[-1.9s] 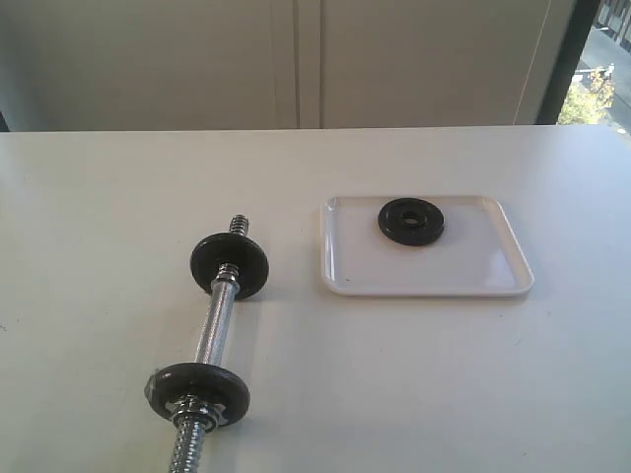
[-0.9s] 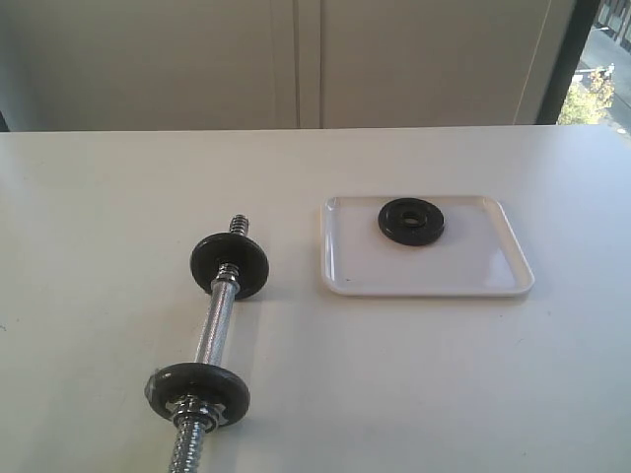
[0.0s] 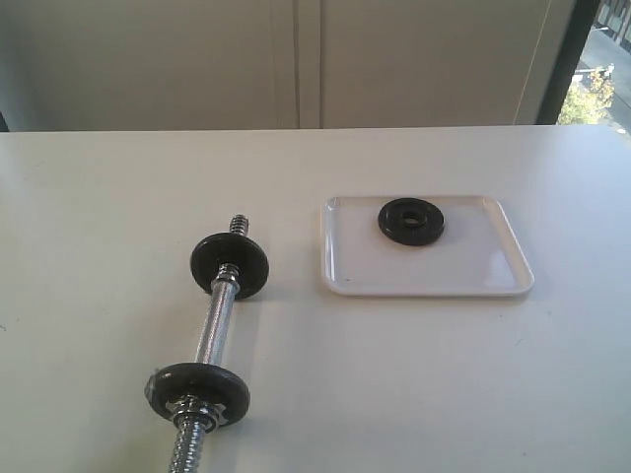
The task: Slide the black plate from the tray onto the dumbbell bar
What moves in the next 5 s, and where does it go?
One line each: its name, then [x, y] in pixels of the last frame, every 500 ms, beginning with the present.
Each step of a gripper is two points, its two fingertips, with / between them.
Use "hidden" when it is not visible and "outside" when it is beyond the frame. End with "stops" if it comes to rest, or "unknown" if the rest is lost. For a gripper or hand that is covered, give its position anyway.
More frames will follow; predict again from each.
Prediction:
chrome dumbbell bar with plates: [214, 328] [214, 328] [214, 328] [214, 328] [214, 328] [202, 327] [183, 326] [173, 325] [167, 324] stops
robot's left gripper: outside outside [192, 240]/[196, 241] [189, 269]/[245, 275] [189, 306]/[249, 313] [207, 304]/[257, 308] [200, 297]/[229, 303] [187, 285]/[217, 292] [186, 280]/[215, 289] [191, 282]/[219, 292] [192, 283]/[220, 294]

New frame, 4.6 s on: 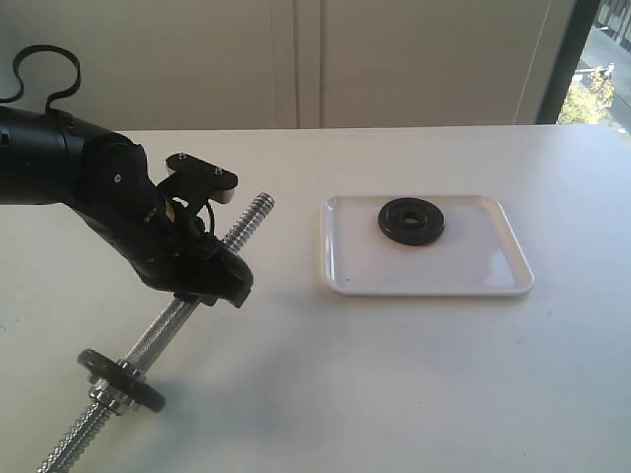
black weight plate: [411, 221] [411, 221] [411, 221] [411, 221] [411, 221] [411, 221] [411, 221] [410, 221] [403, 219] [378, 210] [353, 200]
chrome dumbbell bar with plates: [164, 326] [164, 326] [164, 326] [164, 326] [164, 326] [164, 326] [164, 326] [164, 326] [165, 327] [171, 330] [176, 333]
robot's left gripper: [192, 283]/[220, 293] [192, 283]/[220, 294] [192, 283]/[220, 294] [192, 283]/[220, 294] [192, 284]/[220, 294] [192, 284]/[220, 294] [193, 284]/[221, 295] [193, 285]/[221, 295] [194, 284]/[222, 295] [197, 285]/[224, 297] [216, 292]/[240, 310]
robot's right gripper: outside outside outside [420, 179]/[421, 179] [363, 198]/[426, 171] [381, 224]/[445, 204] [373, 233]/[436, 218] [383, 241]/[443, 224] [368, 236]/[427, 227] [324, 176]/[369, 187] [330, 191]/[370, 210]

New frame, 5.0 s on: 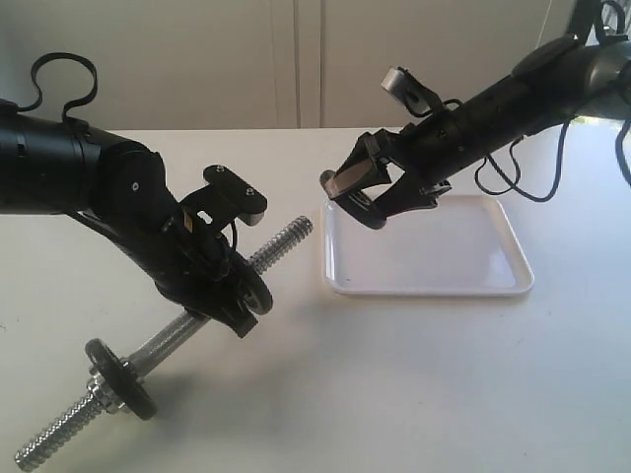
black weight plate: [353, 200] [337, 204] [321, 208] [311, 210] [321, 205] [325, 206] [322, 210] [317, 211] [318, 208] [319, 210] [313, 220]
chrome dumbbell bar with plates: [176, 333] [179, 334] [181, 334] [182, 335] [182, 335] [182, 335] [184, 333] [185, 331] [187, 328] stops
robot's left gripper: [216, 292]/[240, 310] [216, 293]/[239, 310] [217, 293]/[240, 311] [224, 294]/[248, 312] [224, 293]/[247, 311] [224, 292]/[247, 310] [226, 289]/[249, 306] [225, 289]/[249, 306] [227, 286]/[251, 304] stops
robot's right gripper: [330, 191]/[370, 210] [311, 180]/[344, 215] [308, 179]/[338, 220] [289, 190]/[320, 231] [301, 188]/[332, 230] [303, 186]/[336, 226] [303, 194]/[336, 238] [295, 188]/[327, 234] [296, 187]/[331, 229] [295, 191]/[331, 231] [289, 199]/[322, 245]

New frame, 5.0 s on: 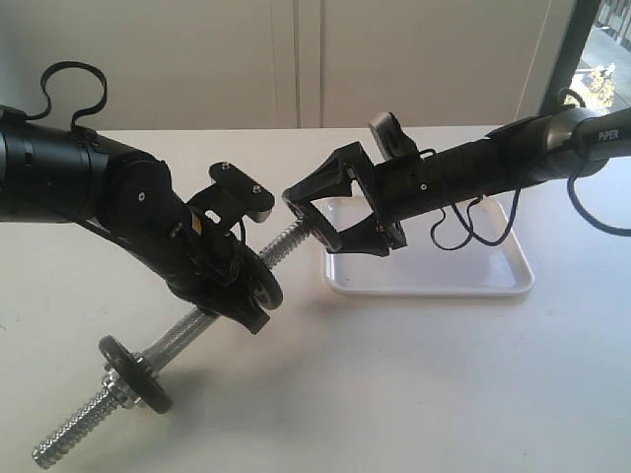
black weight plate: [313, 220] [305, 219] [297, 215] [281, 223] [274, 230] [273, 230] [238, 224] [225, 235] stops
chrome dumbbell bar with plates: [188, 327] [186, 328] [187, 324] [200, 303] [205, 296] [203, 299] [183, 298] [185, 293] stops
robot's left gripper: [228, 285]/[252, 302] [223, 287]/[247, 303] [226, 280]/[251, 296] [239, 243]/[264, 259] [239, 244]/[264, 261] [237, 247]/[262, 264] [215, 256]/[242, 267] [200, 266]/[229, 266] [196, 262]/[230, 263] [172, 216]/[225, 225] [115, 169]/[120, 170]
robot's right gripper: [289, 199]/[322, 245] [272, 201]/[306, 249] [271, 193]/[307, 240] [246, 197]/[281, 245] [246, 205]/[282, 242] [251, 202]/[287, 238] [318, 175]/[349, 217] [339, 165]/[367, 211] [339, 165]/[367, 211] [338, 158]/[365, 207] [362, 130]/[366, 136]

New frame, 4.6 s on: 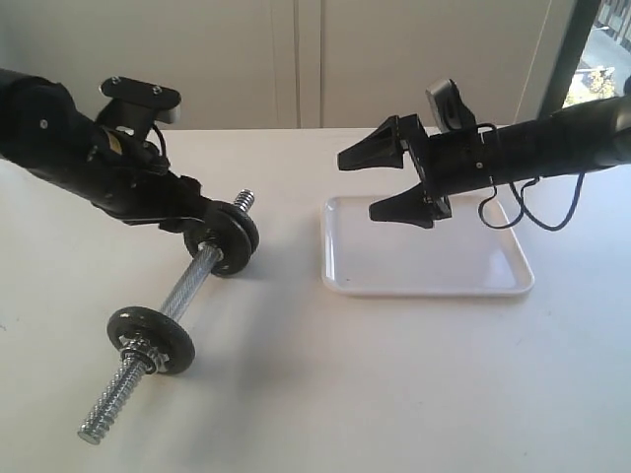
robot's left gripper: [159, 211]/[213, 220] [86, 147]/[91, 148] outside outside outside outside outside outside outside outside outside
robot's right gripper: [338, 162]/[367, 211] [369, 106]/[370, 106] [474, 41]/[474, 41] [482, 29]/[482, 29] [487, 26]/[487, 26] stops

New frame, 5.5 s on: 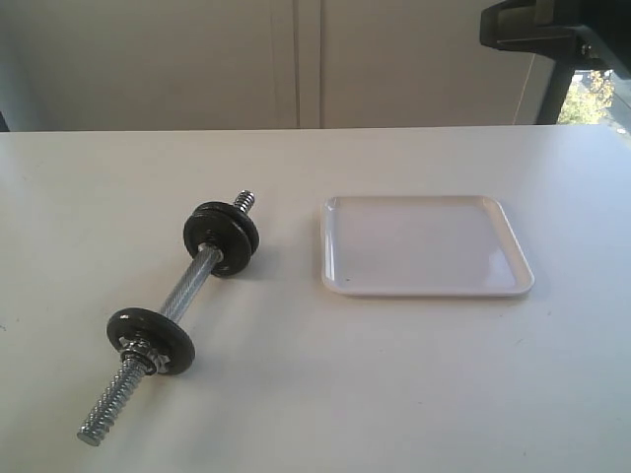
black weight plate: [226, 235] [226, 235] [226, 235] [226, 235] [226, 235] [226, 235] [228, 236] [245, 239] [259, 243] stops
chrome dumbbell bar with plates: [184, 290] [184, 290] [184, 290] [184, 290] [184, 290] [185, 290] [186, 292] [205, 296] [222, 301] stops
robot's right gripper: [488, 25]/[488, 25] [488, 25]/[488, 25] [488, 25]/[488, 25] outside outside outside outside outside [619, 341]/[620, 341] outside outside

